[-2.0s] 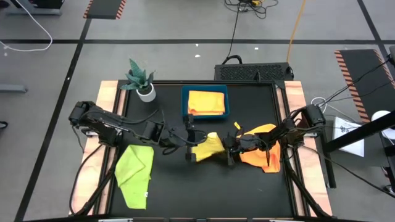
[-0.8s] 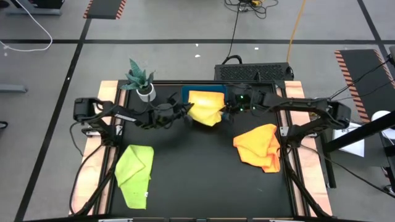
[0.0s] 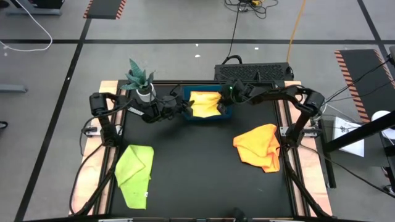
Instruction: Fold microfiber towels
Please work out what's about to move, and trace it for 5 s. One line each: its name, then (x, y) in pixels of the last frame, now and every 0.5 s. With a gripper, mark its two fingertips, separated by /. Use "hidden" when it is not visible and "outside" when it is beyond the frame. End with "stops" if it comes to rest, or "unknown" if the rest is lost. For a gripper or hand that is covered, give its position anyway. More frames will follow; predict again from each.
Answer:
orange towel: (259, 147) (259, 147) (259, 147) (259, 147) (259, 147) (259, 147) (259, 147) (259, 147) (253, 151) (242, 151) (235, 147)
left gripper: (194, 101)/(193, 111) (194, 96)/(191, 112) (193, 96)/(195, 106) (192, 132)/(193, 138) (187, 152)/(187, 156) (193, 156)/(193, 161) (201, 156)/(201, 164) (207, 157)/(207, 166) (209, 156)/(209, 164) (211, 154)/(212, 162) (212, 152)/(213, 161)
right gripper: (218, 103)/(219, 110) (219, 98)/(221, 107) (218, 98)/(218, 106) (216, 129)/(217, 138) (221, 150)/(222, 159) (226, 150)/(227, 160) (231, 147)/(233, 156) (236, 146)/(237, 153) (234, 145)/(234, 148) (228, 138)/(228, 140) (225, 132)/(225, 134)

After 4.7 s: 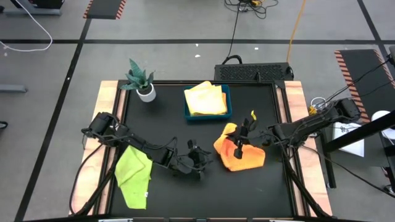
orange towel: (238, 149) (233, 146) (227, 140) (226, 139) (226, 139) (226, 140) (226, 141) (226, 141) (218, 146) (211, 150) (214, 148)
left gripper: (212, 153)/(213, 161) (212, 152)/(213, 160) (214, 149)/(215, 157) (216, 143)/(219, 150) (218, 143)/(221, 150) (218, 146)/(223, 153) (218, 143)/(223, 152) (218, 145)/(221, 150) (204, 149)/(205, 151) (185, 151)/(185, 155) (201, 159)/(201, 164)
right gripper: (225, 134)/(225, 136) (224, 130)/(224, 132) (229, 125)/(229, 127) (230, 124)/(230, 126) (229, 124)/(230, 127) (229, 125)/(230, 128) (230, 125)/(230, 128) (230, 125)/(230, 128) (231, 127)/(231, 129) (232, 134)/(232, 136) (230, 137)/(230, 139)

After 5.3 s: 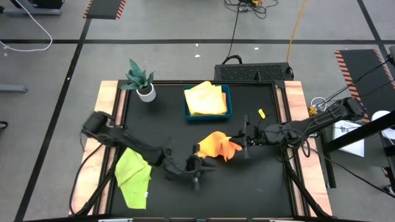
orange towel: (218, 146) (218, 144) (217, 144) (217, 144) (217, 143) (216, 143) (216, 144) (211, 158) (201, 172) (201, 166) (201, 166)
left gripper: (215, 165)/(215, 170) (217, 157)/(219, 166) (214, 151)/(218, 162) (215, 148)/(219, 159) (216, 146)/(220, 155) (218, 146)/(220, 153) (210, 152)/(210, 154) (183, 154)/(183, 156) (190, 154)/(190, 156) (192, 141)/(192, 142) (191, 139)/(191, 141)
right gripper: (229, 138)/(229, 139) (225, 134)/(225, 136) (225, 133)/(225, 134) (225, 132)/(225, 134) (225, 132)/(225, 134) (225, 131)/(225, 133) (223, 134)/(223, 136) (229, 157)/(229, 158) (228, 153)/(228, 155) (233, 155)/(233, 157) (232, 153)/(233, 157)

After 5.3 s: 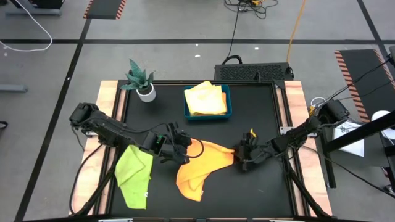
orange towel: (201, 165) (201, 165) (205, 171) (206, 190) (203, 187) (199, 168) (201, 162) (202, 160) (203, 163) (203, 168) (202, 170)
left gripper: (191, 138)/(191, 141) (191, 138)/(191, 141) (184, 155)/(184, 157) (169, 179)/(169, 181) (162, 170)/(162, 172) (164, 139)/(164, 141) (177, 131)/(177, 133) (183, 131)/(183, 133) (179, 143)/(179, 145) (174, 151)/(174, 153) (173, 163)/(173, 165)
right gripper: (232, 152)/(233, 157) (231, 150)/(231, 152) (238, 164)/(238, 166) (249, 185)/(250, 186) (245, 173)/(245, 175) (230, 139)/(230, 141) (228, 131)/(228, 133) (227, 130)/(227, 132) (227, 142)/(228, 143) (232, 156)/(232, 158) (232, 166)/(233, 168)

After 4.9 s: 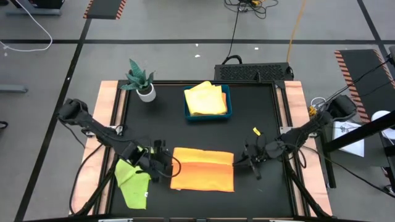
left gripper: (172, 160)/(172, 162) (174, 175)/(174, 177) (173, 180)/(173, 182) (175, 179)/(172, 185) (186, 164)/(182, 172) (203, 141)/(202, 147) (210, 141)/(209, 146) (215, 147)/(214, 151) (214, 150)/(215, 155) (204, 152)/(204, 158) (207, 153)/(207, 161)
right gripper: (232, 164)/(233, 166) (233, 174)/(233, 176) (231, 183)/(231, 184) (233, 184)/(236, 189) (230, 170)/(237, 178) (222, 146)/(234, 158) (222, 139)/(232, 151) (223, 137)/(231, 147) (224, 143)/(234, 152) (226, 148)/(229, 155) (229, 149)/(231, 156)

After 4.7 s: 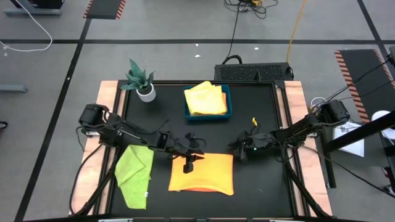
left gripper: (204, 153)/(204, 158) (209, 154)/(209, 162) (212, 149)/(212, 162) (217, 154)/(217, 166) (231, 149)/(230, 161) (229, 158)/(226, 168) (228, 161)/(226, 167) (226, 162)/(226, 165) (225, 162)/(224, 165) (223, 161)/(223, 164) (222, 160)/(222, 162)
right gripper: (227, 146)/(230, 154) (230, 151)/(231, 158) (231, 154)/(231, 159) (230, 157)/(230, 158) (228, 158)/(228, 160) (227, 161)/(227, 163) (226, 162)/(227, 163) (226, 161)/(228, 165) (228, 163)/(231, 171) (232, 168)/(234, 181) (235, 172)/(236, 185)

